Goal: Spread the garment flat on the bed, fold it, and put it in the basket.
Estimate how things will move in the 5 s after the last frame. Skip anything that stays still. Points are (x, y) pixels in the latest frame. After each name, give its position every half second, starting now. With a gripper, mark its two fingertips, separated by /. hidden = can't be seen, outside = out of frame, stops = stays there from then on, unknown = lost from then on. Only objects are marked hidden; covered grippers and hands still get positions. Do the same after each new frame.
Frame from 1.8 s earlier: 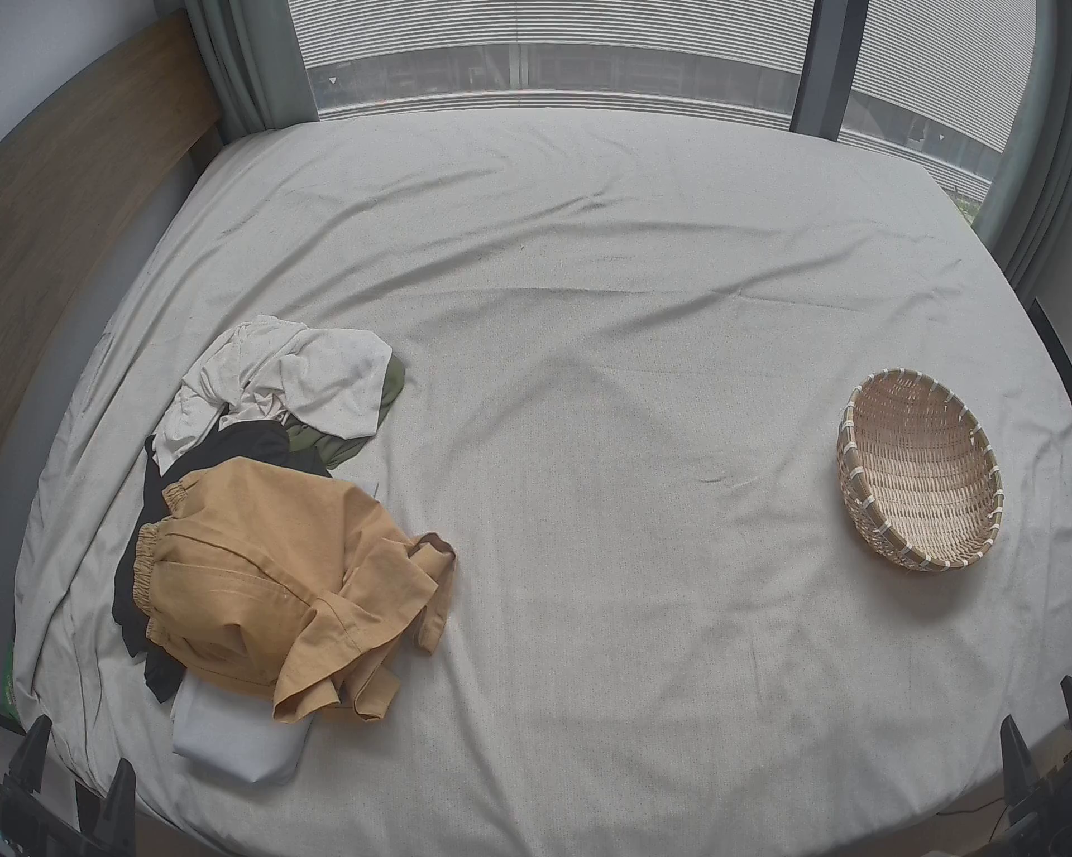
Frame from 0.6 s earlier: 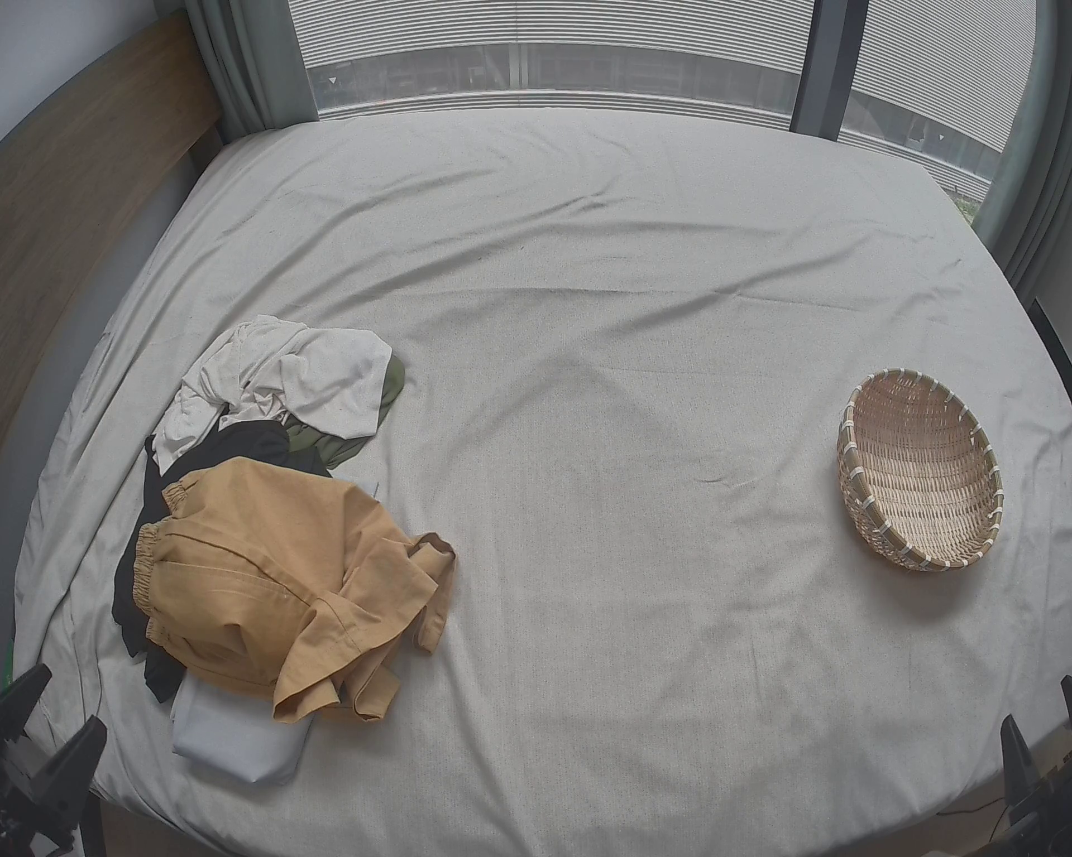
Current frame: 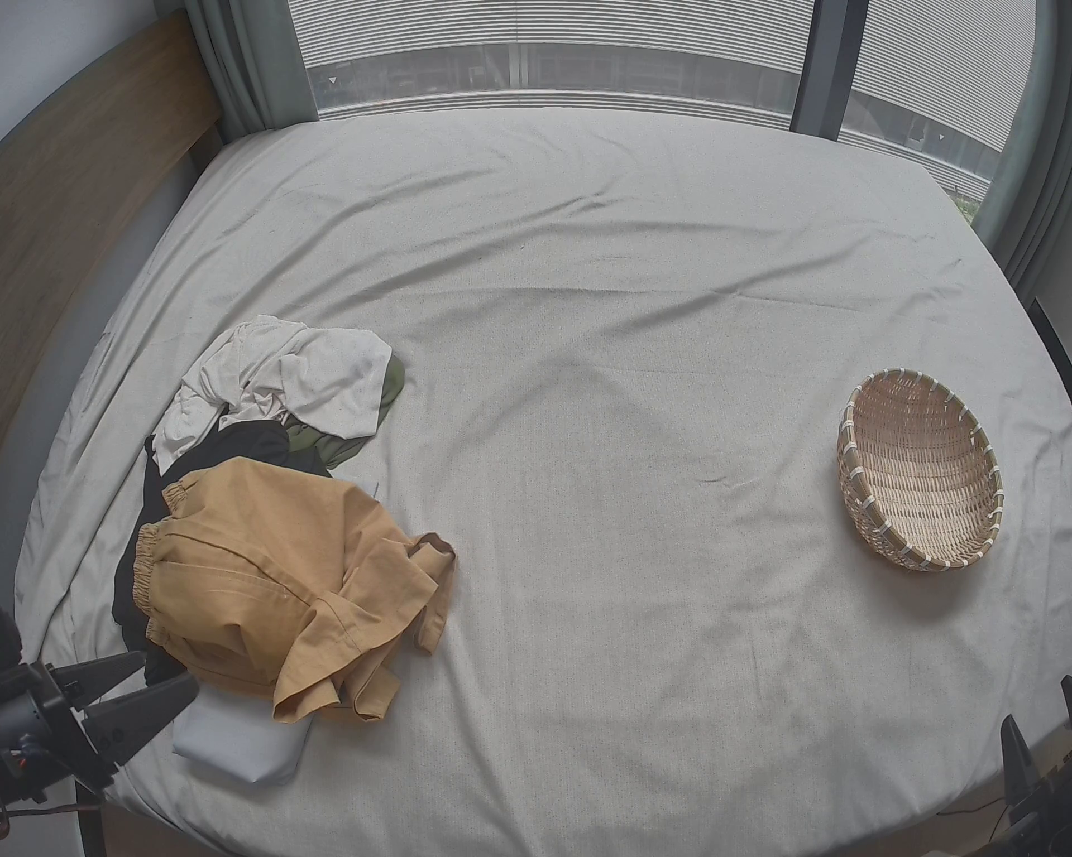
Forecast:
tan drawstring shorts: (285, 584) (285, 584) (285, 584) (285, 584) (285, 584) (285, 584) (296, 583) (306, 582) (319, 581) (338, 583) (367, 587)
robot's left gripper: (145, 653)/(195, 676) (227, 696)/(289, 701) (278, 706)/(345, 700) (304, 742)/(374, 739) (326, 705)/(397, 700) (336, 684)/(407, 682) (346, 681)/(406, 679) (389, 660)/(395, 660) (440, 645)/(446, 646) (472, 652)/(479, 652) (520, 639)/(527, 640)

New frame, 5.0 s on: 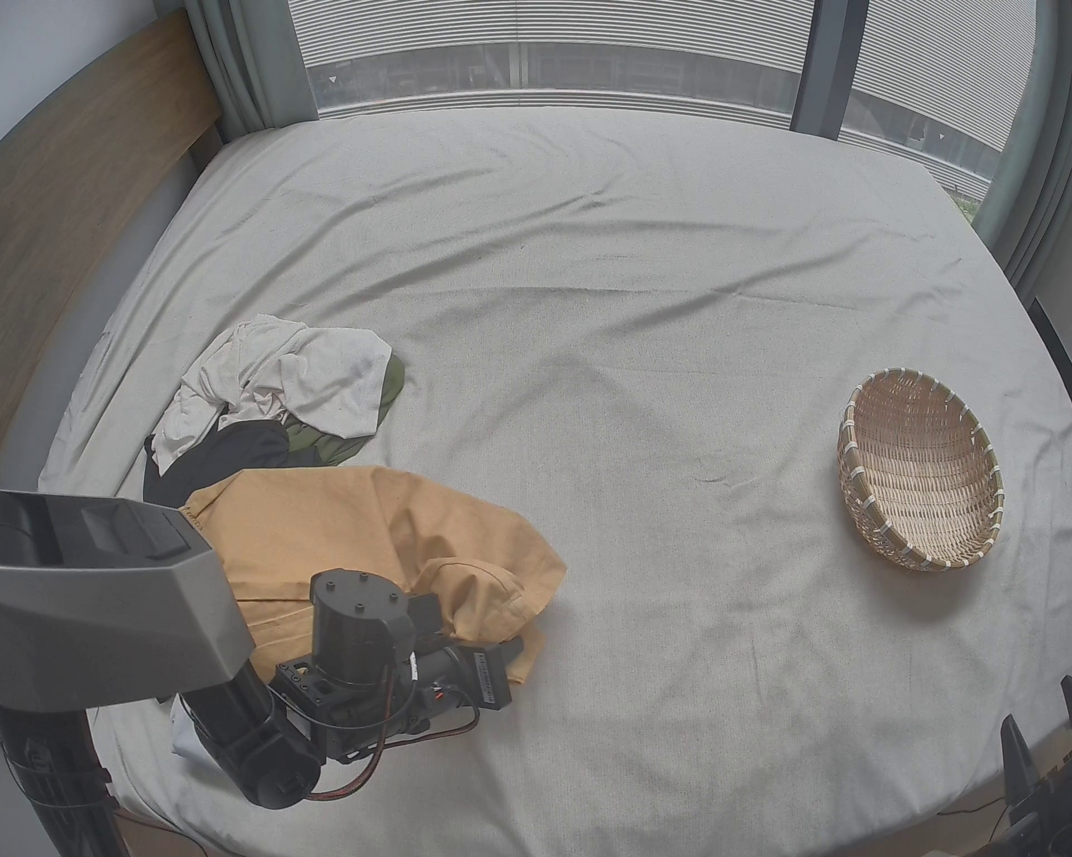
tan drawstring shorts: (367, 587) (410, 594) (445, 602) (479, 609) (511, 617) (541, 620) (556, 623) (571, 626) stops
robot's left gripper: (520, 639)/(527, 640) (591, 634)/(598, 635) (635, 636)/(643, 637) (682, 639)/(690, 640) (717, 641)/(725, 642) (755, 629)/(763, 630) (790, 633)/(797, 634) (788, 635)/(795, 636) (736, 655)/(818, 670) (671, 662)/(763, 684) (508, 619)/(595, 633)

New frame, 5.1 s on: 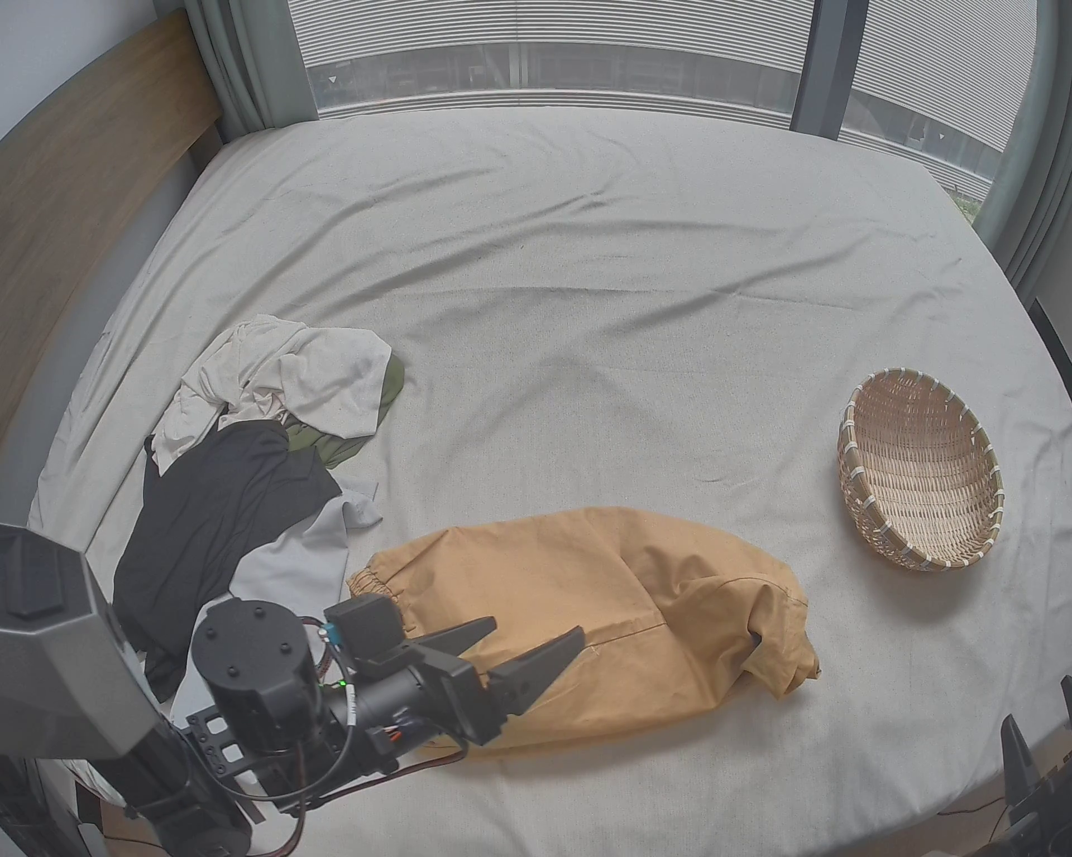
robot's left gripper: (485, 623)/(570, 638) (389, 624)/(460, 640) (351, 639)/(417, 649) (352, 661)/(418, 662) (380, 684)/(447, 687) (411, 700)/(480, 703) (434, 679)/(504, 682) (443, 682)/(513, 685) (457, 686)/(520, 690) (478, 663)/(483, 664) (440, 606)/(444, 606)

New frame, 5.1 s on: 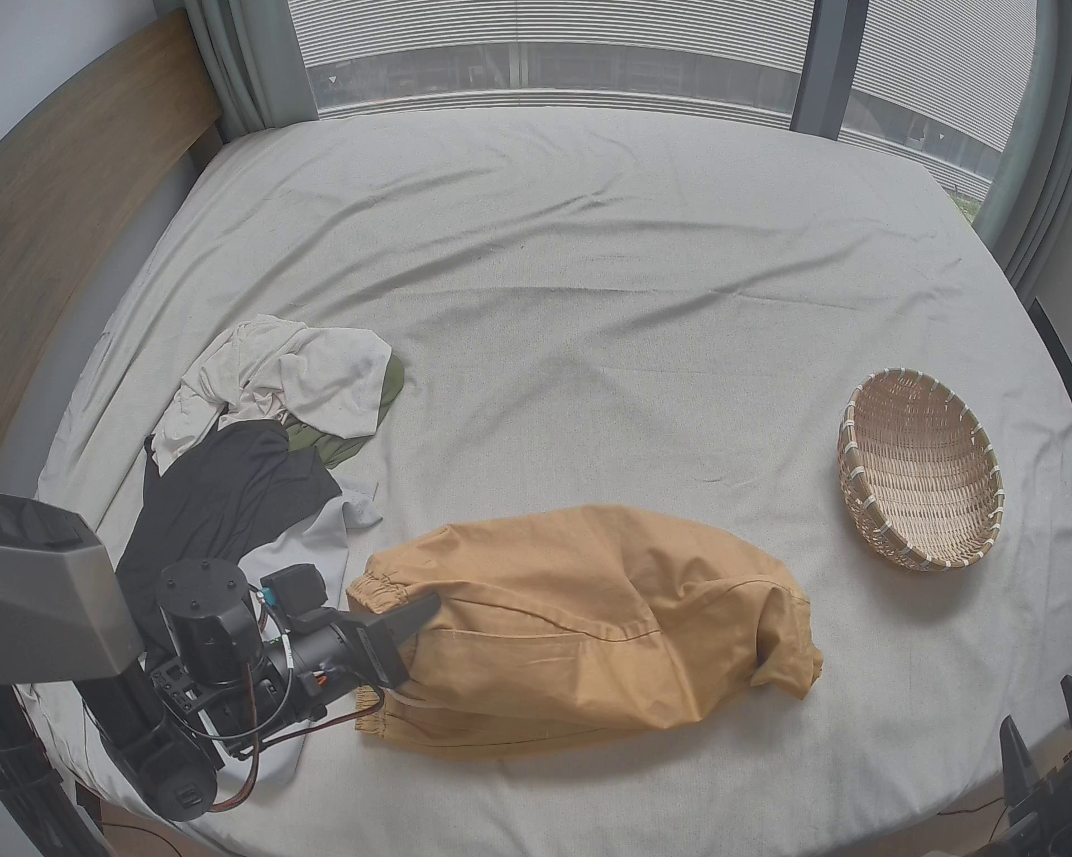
robot's left gripper: (429, 594)/(433, 594) (413, 564)/(417, 564) (408, 561)/(412, 560) (407, 559)/(411, 559) (409, 559)/(413, 558) (410, 561)/(414, 561) (409, 563)/(413, 563) (405, 569)/(409, 569) (398, 574)/(402, 574) stops
robot's right gripper: (1012, 713)/(1067, 675) (1061, 674)/outside (1058, 634)/outside (973, 567)/(998, 559) (880, 531)/(916, 555) (825, 543)/(865, 576) (801, 546)/(829, 596) (780, 557)/(808, 606) (786, 545)/(804, 598) (797, 531)/(811, 587) (799, 569)/(799, 571)

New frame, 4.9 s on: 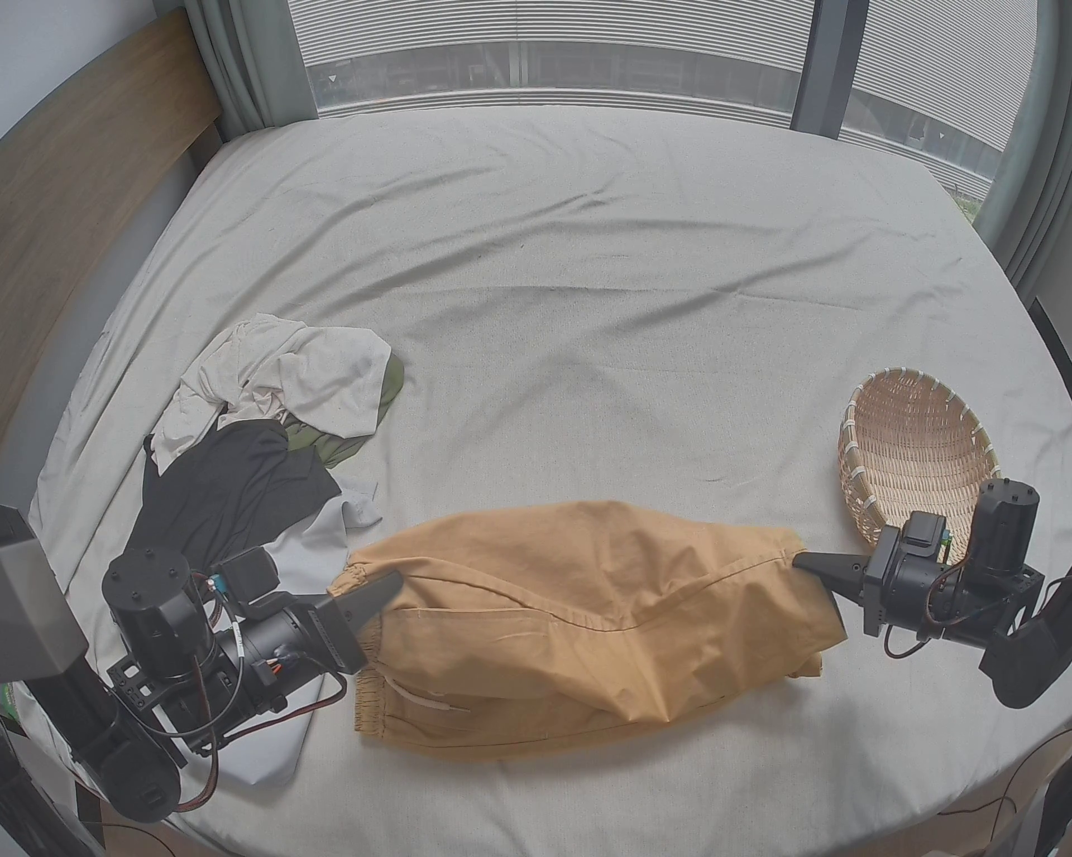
robot's left gripper: (395, 577)/(399, 577) (382, 563)/(386, 563) (377, 559)/(381, 559) (378, 562)/(382, 562) stops
robot's right gripper: (798, 559)/(798, 562) (806, 607)/(807, 609) (786, 617)/(798, 635) (776, 588)/(798, 618) (761, 597)/(782, 624) (751, 593)/(770, 617) (738, 598)/(757, 619) (772, 566)/(783, 587) (799, 541)/(810, 568) (769, 577)/(784, 599) (749, 610)/(771, 625)

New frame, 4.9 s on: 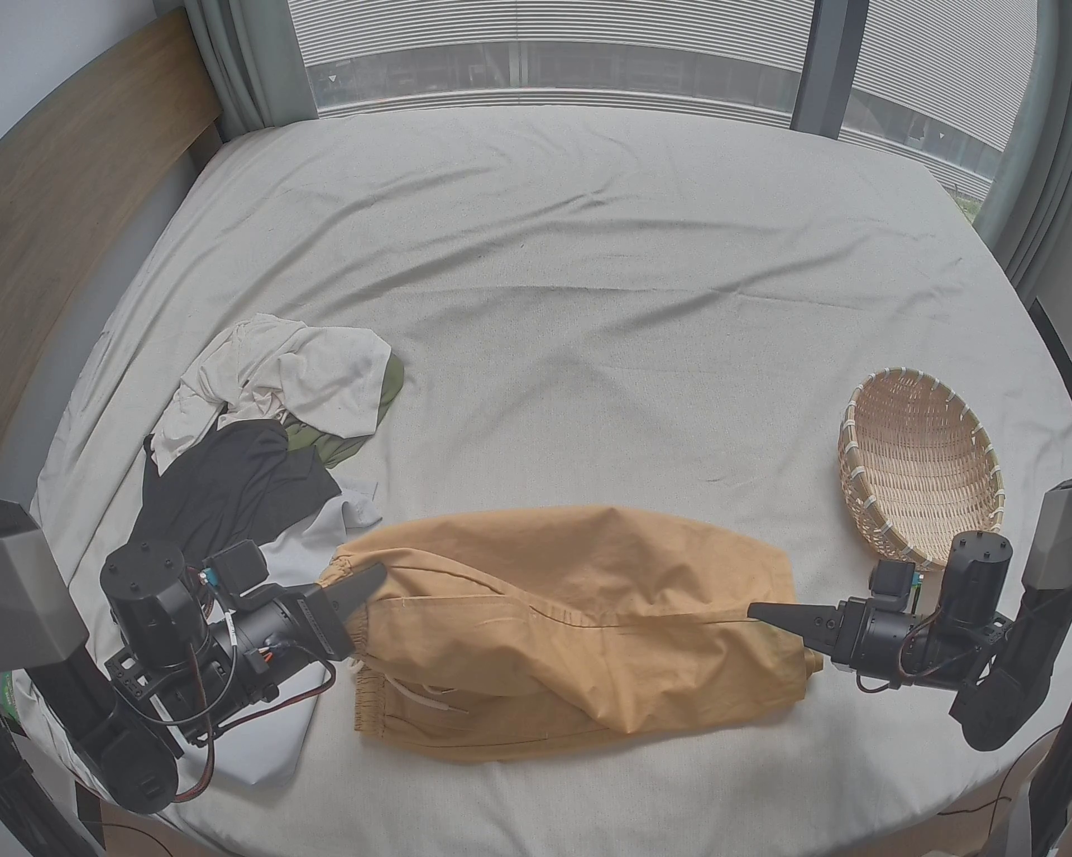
tan drawstring shorts: (566, 631) (566, 631) (566, 631) (565, 620) (563, 594) (561, 567) (539, 554) (552, 557) (557, 559) (558, 551) (561, 546)
robot's left gripper: (378, 569)/(382, 568) (379, 569)/(383, 569) (379, 570)/(383, 570) (379, 568)/(382, 567) (374, 482)/(377, 481) (333, 452)/(334, 454) (271, 438)/(272, 439) (285, 436)/(286, 437) (292, 441)/(293, 441) (304, 406)/(306, 406) (320, 395)/(322, 394)
robot's right gripper: (752, 607)/(773, 623) (737, 616)/(760, 629) (720, 611)/(746, 623) (735, 612)/(736, 613) (782, 530)/(782, 530) (817, 461)/(817, 462) (866, 412)/(866, 412) (891, 408)/(890, 408) (895, 404)/(894, 404) (876, 398)/(876, 399) (852, 386)/(852, 387)

